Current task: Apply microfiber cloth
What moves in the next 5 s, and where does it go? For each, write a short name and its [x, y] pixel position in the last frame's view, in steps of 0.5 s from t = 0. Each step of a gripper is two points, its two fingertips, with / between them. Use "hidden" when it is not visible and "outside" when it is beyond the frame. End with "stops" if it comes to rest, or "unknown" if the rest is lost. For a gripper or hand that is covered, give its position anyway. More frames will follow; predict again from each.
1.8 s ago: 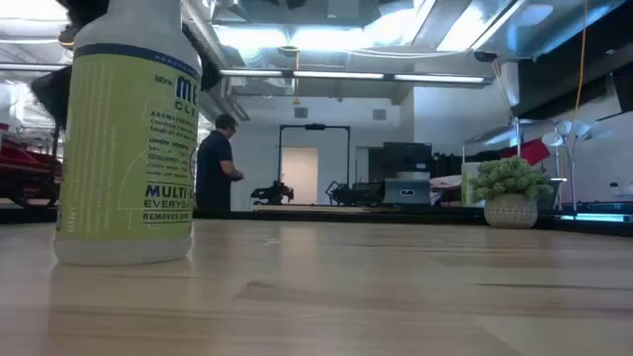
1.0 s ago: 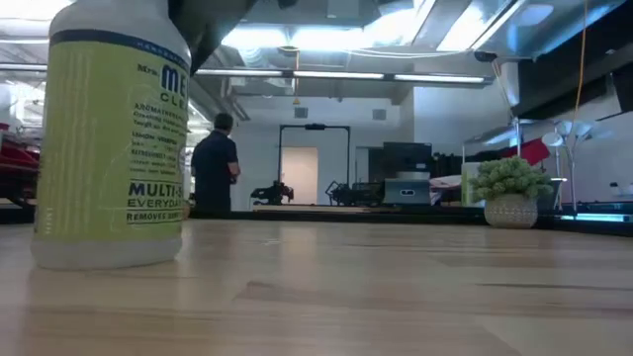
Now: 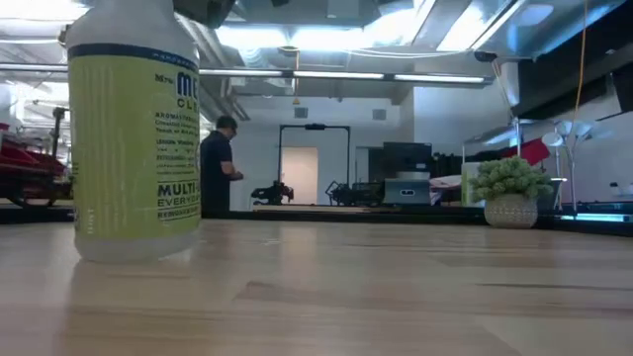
spray bottle with green label: [135, 128] [145, 128] [158, 131] stops
black smartphone: [201, 3] [206, 3] [252, 2] [354, 32] [410, 77] [405, 89] [404, 80] [405, 62] [407, 43] [406, 37] [410, 23]
yellow microfiber cloth: hidden hidden hidden hidden hidden hidden hidden [422, 41] [432, 26] [420, 14] [442, 24]
left gripper: outside outside outside [384, 8]/[376, 3] [441, 40]/[430, 36] [433, 52]/[423, 47] [431, 49]/[422, 49] [428, 36]/[421, 40] [428, 19]/[422, 25] [428, 14]/[422, 20] [431, 5]/[425, 10]
right gripper: outside outside outside [615, 133]/[627, 119] outside outside outside [434, 36]/[430, 23] outside outside outside

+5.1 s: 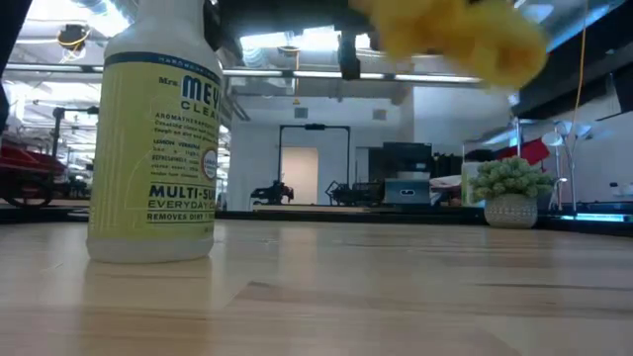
black smartphone: [411, 20] [412, 22] [412, 24] [415, 20] [416, 24] [416, 23] [415, 19] [415, 17] [414, 19] [412, 39] [412, 20]
yellow microfiber cloth: [450, 28] [435, 3] [449, 44] [476, 17] [491, 5] [456, 3] hidden hidden hidden [469, 6] [475, 11]
left gripper: [432, 3]/[426, 8] [432, 3]/[426, 8] [433, 5]/[427, 9] [434, 3]/[428, 7] [434, 6]/[428, 11] [434, 5]/[428, 10] [435, 2]/[430, 7] [437, 2]/[432, 6] [437, 3]/[432, 7] [434, 17]/[428, 22] [433, 3]/[427, 7]

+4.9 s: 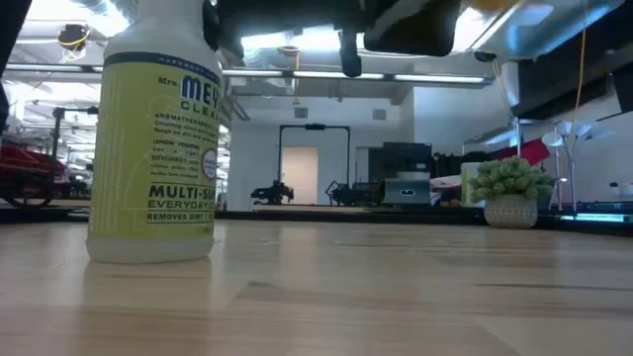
black smartphone: [413, 17] [408, 32] [413, 59] [436, 76] hidden hidden hidden hidden hidden hidden hidden
yellow microfiber cloth: [485, 0] [435, 54] [584, 35] [589, 59] [422, 160] [331, 202] [289, 206] [275, 208] [279, 208] [391, 214] [514, 190]
left gripper: [433, 1]/[427, 5] [433, 10]/[427, 15] [442, 26]/[432, 25] [473, 61]/[469, 51] outside outside outside outside outside outside outside
right gripper: outside [420, 63]/[420, 51] outside outside [353, 210]/[352, 201] [323, 215]/[322, 206] [272, 225]/[272, 216] [257, 227]/[258, 218] [266, 224]/[267, 216] [404, 230]/[402, 222] [548, 203]/[545, 193]

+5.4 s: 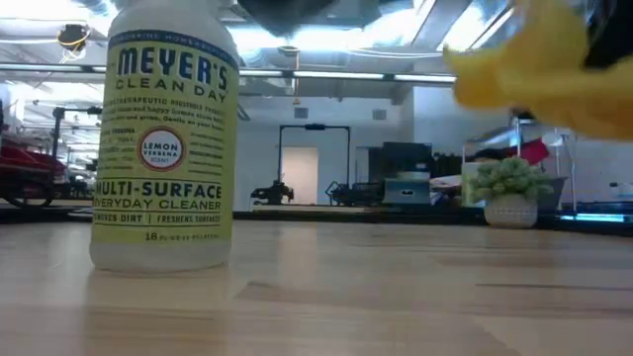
black smartphone: [287, 2] [361, 87] [394, 159] [388, 186] [382, 210] [389, 227] [395, 237] [400, 237] [404, 237] stops
yellow microfiber cloth: [559, 74] [578, 37] [589, 42] [589, 75] [588, 87] [585, 87] [574, 105] [549, 151] [524, 197] [460, 211] [454, 190]
left gripper: outside outside [427, 151]/[418, 150] [418, 181]/[417, 176] [413, 193]/[423, 187] [408, 185]/[427, 176] [395, 187]/[417, 178] [369, 206]/[386, 199] [344, 225]/[355, 219] [333, 232]/[343, 227] [336, 233]/[346, 228]
right gripper: [586, 68]/[584, 54] outside outside outside outside outside outside outside [528, 225]/[524, 217] [459, 224]/[456, 216] [444, 188]/[442, 179]

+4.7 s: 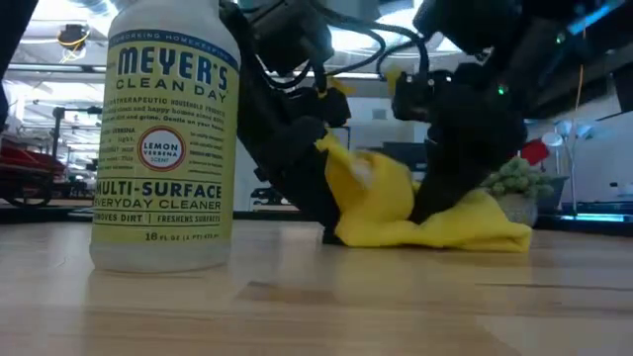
yellow microfiber cloth: [423, 208] [475, 178] [405, 127] [409, 151] [413, 176] [470, 150] [401, 180] [374, 193] [386, 188] [398, 183] [394, 206]
right gripper: [413, 223]/[410, 216] [464, 165]/[463, 154] [405, 116]/[409, 108] [418, 158]/[421, 149] [431, 200]/[432, 191] [504, 160]/[500, 150] [417, 198]/[417, 189] [391, 207]/[390, 198] [389, 178]/[389, 170] [387, 150]/[388, 141] [364, 214]/[365, 205]

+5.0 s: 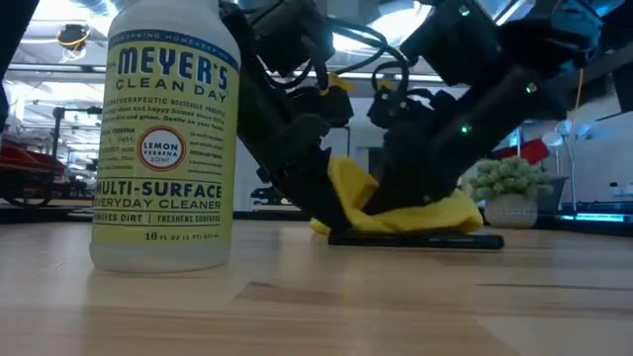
yellow microfiber cloth: [394, 206] [534, 218] [450, 205] [516, 211] [480, 207] [494, 210] [496, 201] [456, 200] [446, 206] [445, 205] [437, 201]
right gripper: [364, 214]/[365, 205] [511, 221]/[508, 212] [367, 194]/[368, 185] [481, 219]/[480, 209] [418, 206]/[417, 196] [431, 210]/[431, 201] [424, 173]/[425, 164] [364, 185]/[365, 176] [347, 213]/[347, 204] [363, 200]/[364, 191] [387, 177]/[388, 169]

